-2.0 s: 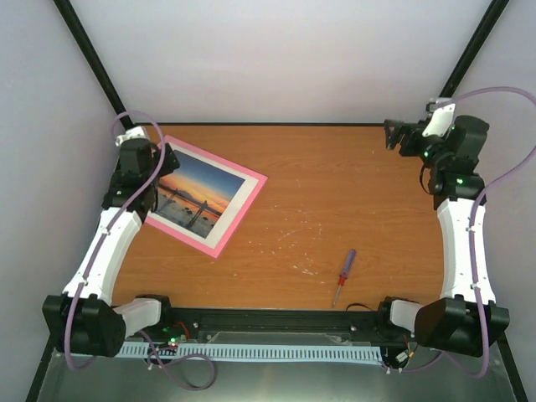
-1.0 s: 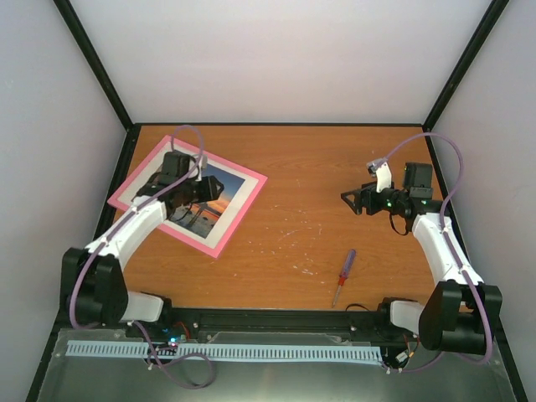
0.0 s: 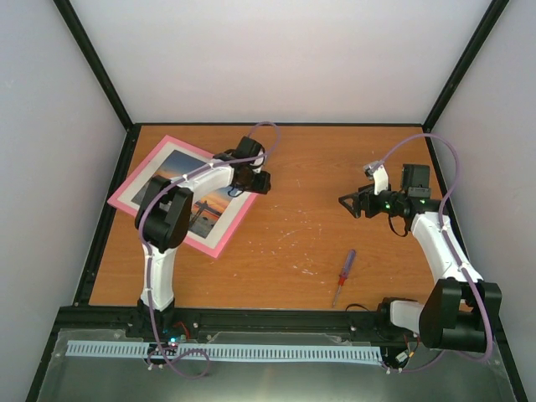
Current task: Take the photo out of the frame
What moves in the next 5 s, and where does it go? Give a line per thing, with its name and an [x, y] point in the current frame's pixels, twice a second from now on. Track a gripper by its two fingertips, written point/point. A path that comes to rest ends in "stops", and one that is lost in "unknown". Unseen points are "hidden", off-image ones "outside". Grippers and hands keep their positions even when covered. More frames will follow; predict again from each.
pink picture frame: [189, 193] [189, 193] [191, 194] [233, 207] [244, 218] [244, 221] [244, 221] [244, 221] [244, 221] [254, 213] [272, 189]
robot's left gripper: [257, 186]/[270, 188] [251, 186]/[265, 190] [257, 190]/[265, 193] [299, 223]/[302, 226] [299, 247]/[304, 256] [244, 228]/[266, 236] [217, 238]/[241, 238] [219, 240]/[239, 240] [221, 234]/[242, 236] [231, 220]/[250, 226] [246, 216]/[260, 227]
robot's right gripper: [340, 200]/[358, 191] [339, 200]/[358, 192] [339, 201]/[357, 192] [339, 201]/[357, 193] [339, 202]/[357, 194] [316, 225]/[325, 209] [295, 268]/[293, 254] [295, 270]/[292, 259] [296, 267]/[294, 258] [297, 261]/[296, 255] [304, 232]/[304, 227]

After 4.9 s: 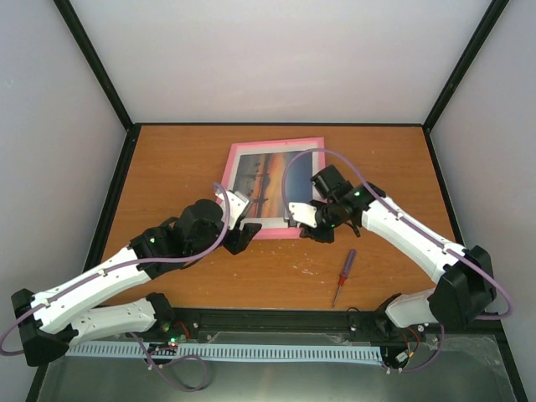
pink picture frame: [271, 189] [276, 190] [276, 192] [275, 194] [274, 193] [272, 190] [274, 197] [273, 197] [273, 198] [275, 201] [279, 207]
robot's left gripper: [246, 215]/[260, 226] [262, 231]/[271, 249] [268, 226]/[272, 244] [270, 220]/[272, 232] [273, 219]/[273, 227] [271, 199]/[272, 208] [276, 193]/[277, 202] [280, 191]/[281, 200] [284, 192]/[285, 201] [232, 168]/[252, 201] [216, 207]/[232, 235]
robot's right gripper: [302, 235]/[302, 229] [308, 233]/[308, 227] [306, 234]/[306, 228] [304, 235]/[305, 230] [303, 231]/[305, 217] [315, 207]/[320, 180] [332, 202]/[337, 175] [334, 194]/[334, 177] [332, 198]/[331, 188] [335, 199]/[335, 191] [349, 209]/[348, 201]

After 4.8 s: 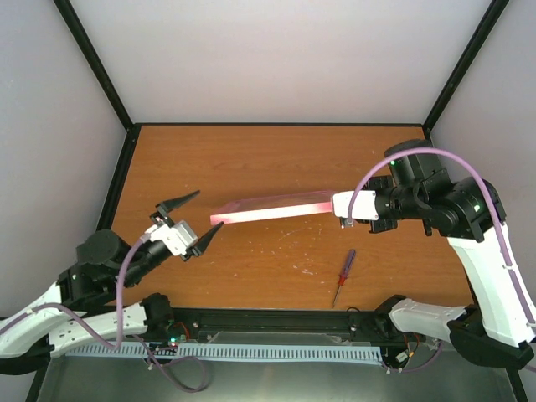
pink picture frame: [277, 207] [283, 208] [288, 208] [285, 181] [280, 155] [285, 156] [293, 162] [295, 165] [291, 177] [288, 196] [289, 203]
purple and red screwdriver: [344, 276] [344, 276] [344, 276] [344, 276] [344, 276] [344, 276] [344, 276] [344, 276] [344, 276] [346, 280] [348, 288]
robot's left gripper: [203, 192]/[224, 221] [224, 217]/[233, 235] [238, 223]/[241, 231] [249, 189]/[254, 197] [236, 151]/[242, 157] [240, 152]/[245, 158] [241, 154]/[246, 160] [244, 153]/[248, 160] [232, 147]/[238, 153] [195, 113]/[221, 127] [190, 107]/[218, 115]
robot's right gripper: [347, 208]/[346, 200] [350, 210]/[349, 202] [347, 212]/[348, 181] [336, 165]/[358, 132] [346, 143]/[376, 120] [340, 146]/[353, 135] [338, 138]/[350, 126] [340, 144]/[348, 127] [343, 149]/[345, 143] [337, 157]/[338, 154] [331, 155]/[334, 154]

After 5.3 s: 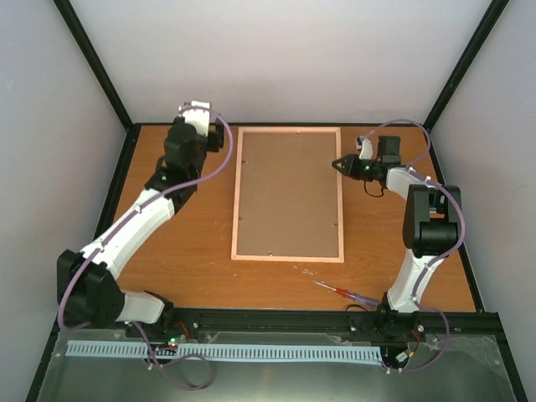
pink picture frame: [288, 194] [288, 214] [288, 222] stops
purple and red screwdriver: [348, 294] [351, 295] [350, 299] [348, 303] [348, 303] [348, 303] [341, 295] [318, 294] [302, 262] [292, 232] [286, 226]
robot's left gripper: [192, 112]/[219, 116] [191, 187]/[222, 184] [191, 200]/[222, 201] [192, 199]/[223, 202] [174, 199]/[207, 198] [167, 195]/[202, 195] [166, 195]/[200, 195] [170, 193]/[204, 194] [199, 193]/[223, 200] [249, 211]/[261, 222] [270, 221]/[278, 229]
robot's right gripper: [333, 164]/[336, 166] [330, 188]/[334, 190] [332, 184]/[343, 185] [338, 232]/[342, 223] [328, 292]/[326, 285] [323, 303]/[321, 297] [315, 302]/[315, 299] [291, 294]/[291, 293] [284, 232]/[284, 231] [283, 201]/[283, 200] [279, 196]/[279, 196]

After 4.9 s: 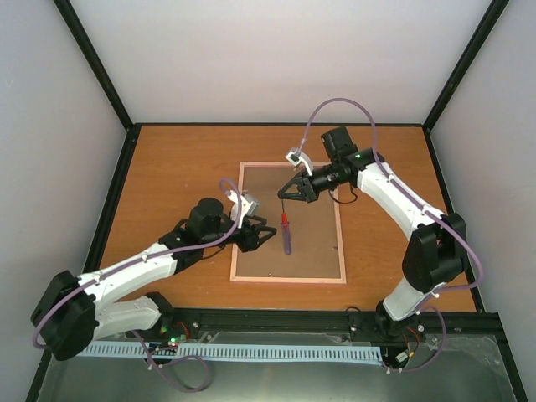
purple and red screwdriver: [286, 225] [286, 228] [285, 228] [276, 218] [265, 201] [263, 199] [260, 202] [255, 200] [255, 196] [255, 196] [260, 195]
robot's left gripper: [268, 222]/[276, 231] [280, 218]/[285, 225] [287, 218]/[291, 223] [283, 221]/[285, 222] [262, 190]/[263, 190] [262, 187]/[263, 187] [257, 196]/[258, 196] [250, 190]/[251, 190] [251, 188]/[251, 188] [251, 187]/[251, 187] [253, 190]/[255, 190]
robot's right gripper: [279, 196]/[279, 195] [278, 199]/[278, 199] [278, 201]/[278, 201] [278, 206]/[280, 198] [293, 223]/[301, 208] [281, 231]/[282, 224] [280, 230]/[284, 216] [271, 219]/[277, 206] [269, 213]/[271, 207] [269, 210]/[270, 206] [274, 210]/[275, 208]

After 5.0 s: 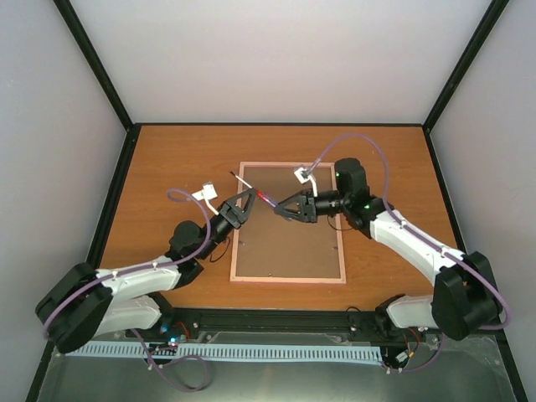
purple and red screwdriver: [260, 195] [279, 204] [281, 232] [267, 248] stops
robot's left gripper: [253, 191]/[255, 190] [229, 231]/[240, 227] [228, 256]/[237, 253] [226, 261]/[235, 258] [231, 257]/[240, 254] [233, 257]/[239, 255] stops
robot's right gripper: [276, 209]/[277, 207] [297, 216]/[299, 212] [296, 239]/[298, 235] [283, 251]/[284, 247] [280, 252]/[282, 248] [281, 249]/[283, 245] [279, 248]/[281, 244] [280, 247]/[282, 243] [283, 244]/[286, 240] [287, 239]/[289, 236] [281, 250]/[283, 246]

